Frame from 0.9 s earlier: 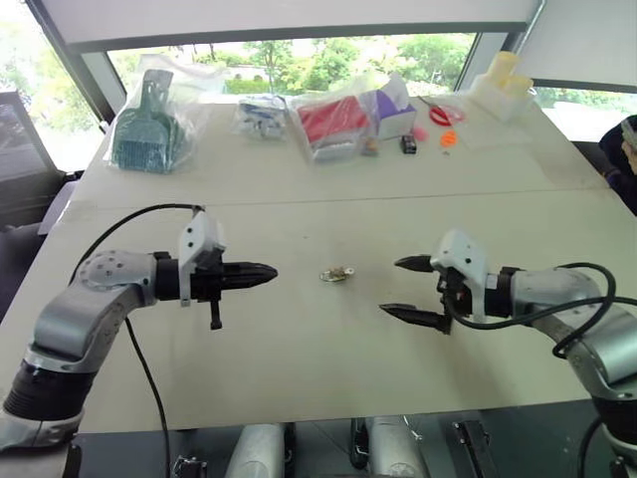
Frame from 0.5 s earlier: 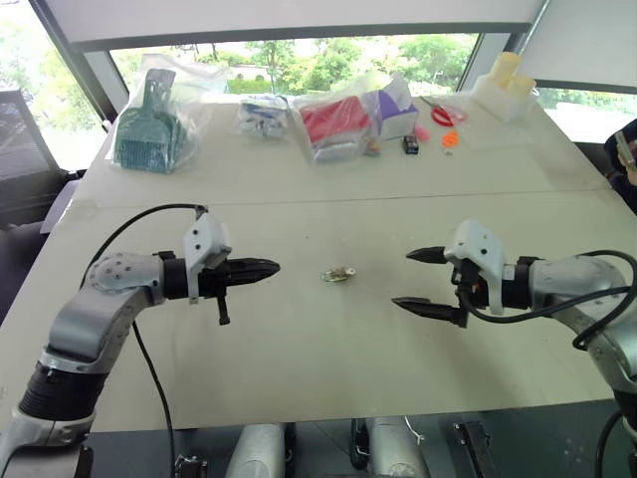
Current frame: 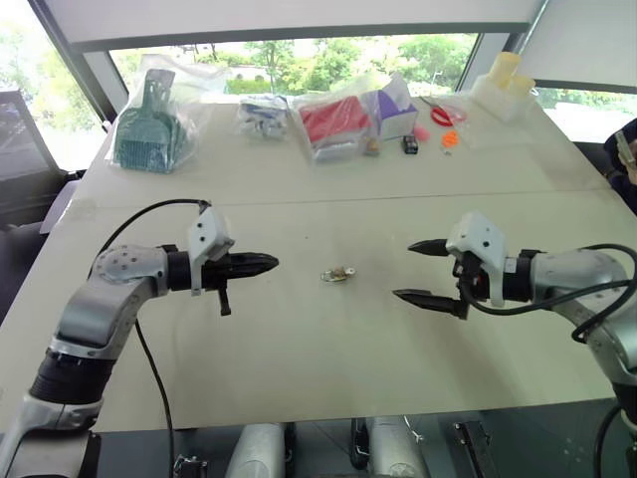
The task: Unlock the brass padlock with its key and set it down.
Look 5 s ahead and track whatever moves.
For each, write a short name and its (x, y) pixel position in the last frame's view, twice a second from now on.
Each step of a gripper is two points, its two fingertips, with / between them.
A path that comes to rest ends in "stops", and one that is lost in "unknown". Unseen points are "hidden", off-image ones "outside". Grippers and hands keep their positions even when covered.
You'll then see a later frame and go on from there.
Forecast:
brass padlock: (334, 275) (334, 275) (334, 275) (334, 275) (338, 276) (333, 265) (321, 252) (321, 249) stops
small silver key: (349, 272) (349, 272) (349, 272) (349, 272) (353, 273) (348, 261) (337, 248) stops
left gripper: (279, 260)/(279, 263) (284, 230)/(291, 251) (319, 244)/(325, 277) (335, 253)/(341, 291) (338, 266)/(343, 286) (332, 257)/(336, 271) (320, 244)/(323, 259) (320, 242)/(322, 258) stops
right gripper: (407, 248)/(392, 292) (401, 244)/(388, 289) (402, 248)/(388, 292) (403, 248)/(388, 292) (403, 244)/(386, 288) (396, 239)/(380, 284) (364, 213)/(354, 262) (341, 218)/(337, 260) (337, 240)/(338, 247) stops

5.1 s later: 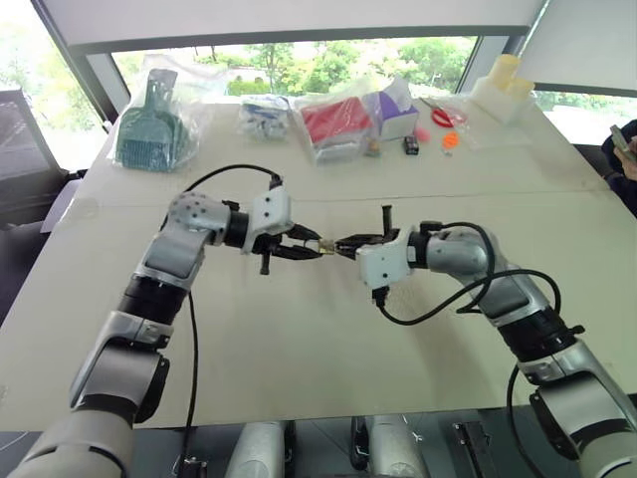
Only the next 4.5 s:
brass padlock: (321, 246) (317, 243) (316, 236) (314, 233) (314, 231) (314, 231) (315, 231) (318, 230) (322, 237) (326, 244)
small silver key: (338, 246) (334, 244) (331, 237) (329, 233) (329, 232) (330, 231) (331, 231) (334, 231) (337, 238) (340, 245)
left gripper: (321, 238)/(322, 255) (317, 235)/(317, 252) (316, 228)/(318, 244) (311, 223)/(314, 238) (306, 212)/(309, 230) (309, 221)/(309, 224) (313, 236)/(313, 239) (312, 234)/(312, 237) (299, 235)/(299, 238) (286, 236)/(286, 239)
right gripper: (334, 243)/(334, 250) (329, 209)/(331, 251) (321, 225)/(325, 242) (318, 227)/(322, 239) (320, 225)/(323, 236) (321, 224)/(323, 235) (322, 224)/(324, 235) (325, 224)/(327, 235) (328, 233)/(330, 242) (331, 241)/(334, 249)

